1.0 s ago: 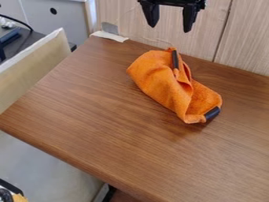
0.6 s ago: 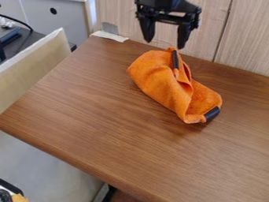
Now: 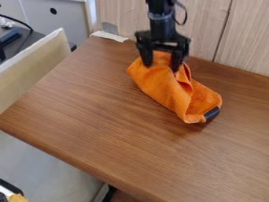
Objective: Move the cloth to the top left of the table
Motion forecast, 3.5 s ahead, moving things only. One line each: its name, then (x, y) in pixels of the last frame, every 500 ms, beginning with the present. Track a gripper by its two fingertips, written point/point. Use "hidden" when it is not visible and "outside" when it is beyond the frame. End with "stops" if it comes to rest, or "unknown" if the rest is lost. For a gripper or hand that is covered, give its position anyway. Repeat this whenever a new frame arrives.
orange cloth: (174, 86) (174, 86) (169, 85) (144, 76) (127, 71) (114, 68) (106, 66) (107, 65)
black robot gripper: (148, 67)/(175, 72) (150, 76)/(175, 81) (142, 79)/(169, 80) (118, 75)/(144, 72) (102, 68)/(128, 67) (92, 63)/(118, 62) (84, 51)/(110, 51) (81, 34)/(108, 35)

